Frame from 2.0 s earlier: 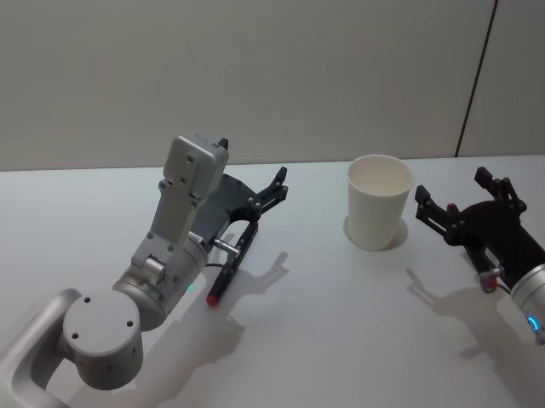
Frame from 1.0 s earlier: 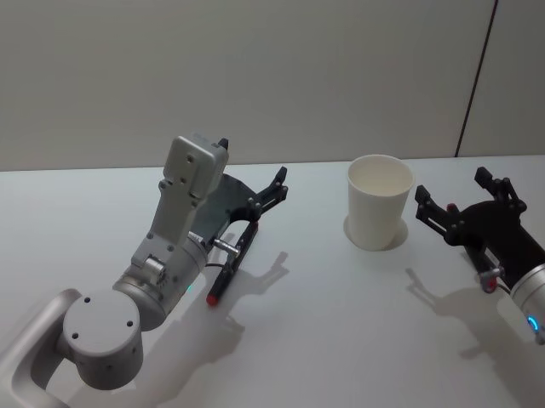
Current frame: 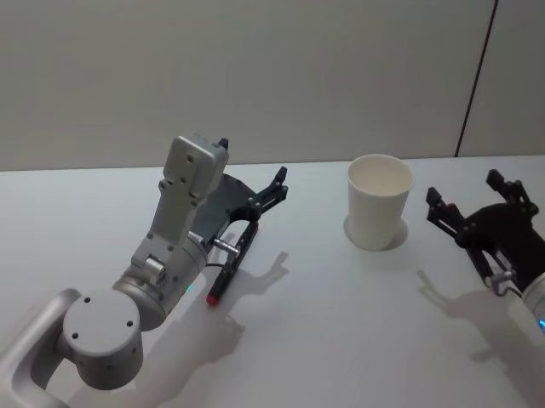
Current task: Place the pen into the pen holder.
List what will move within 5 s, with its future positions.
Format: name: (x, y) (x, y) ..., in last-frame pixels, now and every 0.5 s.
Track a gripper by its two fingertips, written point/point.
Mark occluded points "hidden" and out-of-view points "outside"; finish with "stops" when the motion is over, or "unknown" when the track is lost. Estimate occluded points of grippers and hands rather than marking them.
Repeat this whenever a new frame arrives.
robot's right gripper: (429, 190)/(488, 173) (467, 198)/(529, 183) (505, 203)/outside (510, 195)/outside (512, 187)/outside (511, 176)/outside (499, 172)/outside (494, 177)/outside (484, 193)/outside (472, 215)/(532, 214) (463, 228)/(522, 228)

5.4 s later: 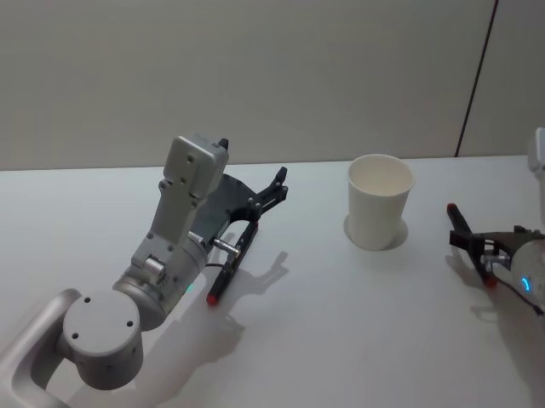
black marker with red ends: (471, 245) (471, 245) (471, 245) (471, 245) (468, 245) (465, 246) (462, 246) (457, 226) (451, 201) (445, 167) (435, 122)
robot's right gripper: (457, 229)/(515, 228) (449, 231)/(504, 228) (437, 234)/(492, 230) (432, 234)/(485, 230) (437, 234)/(470, 231) (444, 234)/(465, 232) (450, 234)/(461, 233) (447, 228)/(457, 227) (440, 197)/(451, 195) (434, 155)/(444, 152) (425, 107)/(437, 103)

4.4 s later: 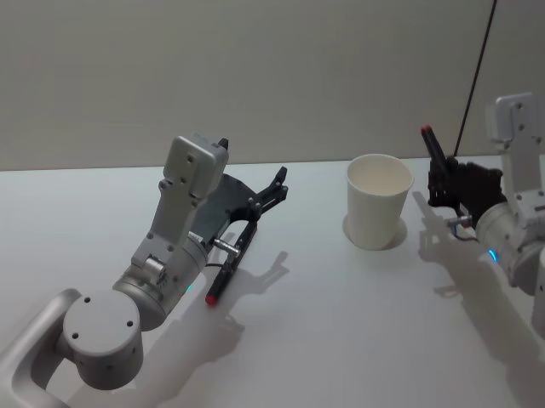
black marker with red ends: (446, 177) (439, 130) (423, 92) (402, 99) (386, 108) (376, 121) (371, 127) (369, 129) (368, 132) (373, 167) (374, 179)
robot's right gripper: (435, 163)/(445, 160) (427, 117)/(439, 113) (411, 79)/(422, 74) (390, 84)/(401, 78) (369, 95)/(379, 89) (360, 107)/(370, 102) (356, 121)/(365, 116) (353, 127)/(362, 121) (353, 122)/(362, 116) (349, 122)/(364, 114) (337, 128)/(375, 107)

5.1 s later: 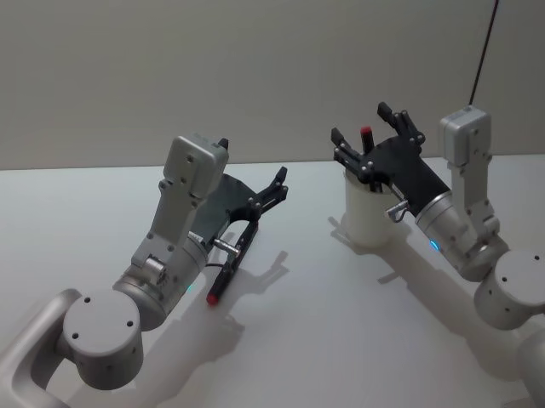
robot's left gripper: (226, 143)/(281, 171) (226, 143)/(281, 171) (226, 143)/(281, 171) (226, 143)/(281, 171) (226, 143)/(281, 171) (226, 143)/(281, 171) (227, 145)/(281, 173) (221, 156)/(274, 183) (197, 170)/(250, 197) (184, 183)/(237, 209) (182, 198)/(233, 220)
robot's right gripper: (334, 130)/(377, 106) (339, 124)/(389, 99) (388, 108)/(443, 92) (403, 118)/(459, 103) (414, 154)/(471, 138) (419, 187)/(476, 169) stops

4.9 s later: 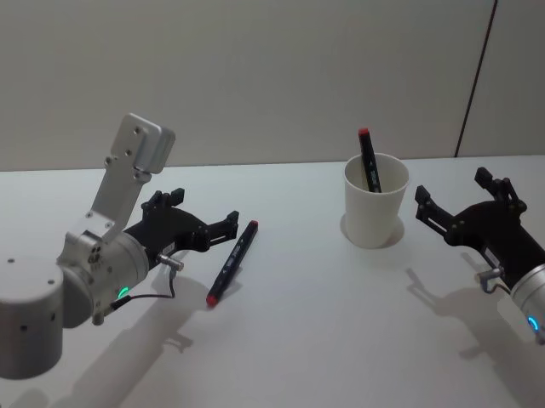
robot's left gripper: (183, 194)/(233, 217) (181, 214)/(230, 236) (184, 232)/(231, 255) (192, 242)/(238, 268) (201, 248)/(246, 275) (202, 250)/(247, 276) (202, 249)/(248, 275) stops

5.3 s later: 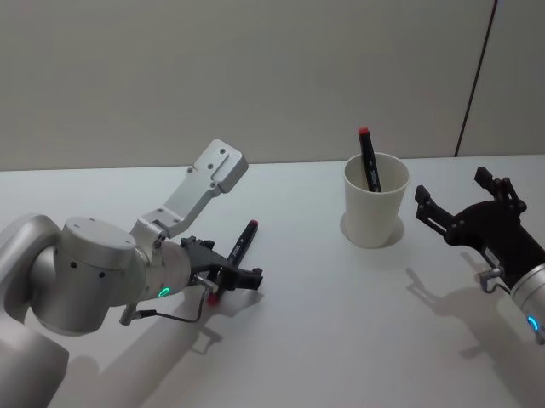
black marker with red ends: (233, 263) (233, 263) (233, 263) (233, 263) (234, 263) (240, 265) (243, 258) (233, 220) (224, 183) (223, 149) (249, 138)
robot's left gripper: (210, 248)/(254, 275) (215, 254)/(261, 276) (213, 258)/(259, 278) (213, 260)/(259, 281) (222, 264)/(252, 279) (231, 269)/(241, 274) (231, 269)/(240, 273) (225, 241)/(234, 245) (206, 196)/(215, 199) (205, 164)/(214, 168) (240, 156)/(249, 162)

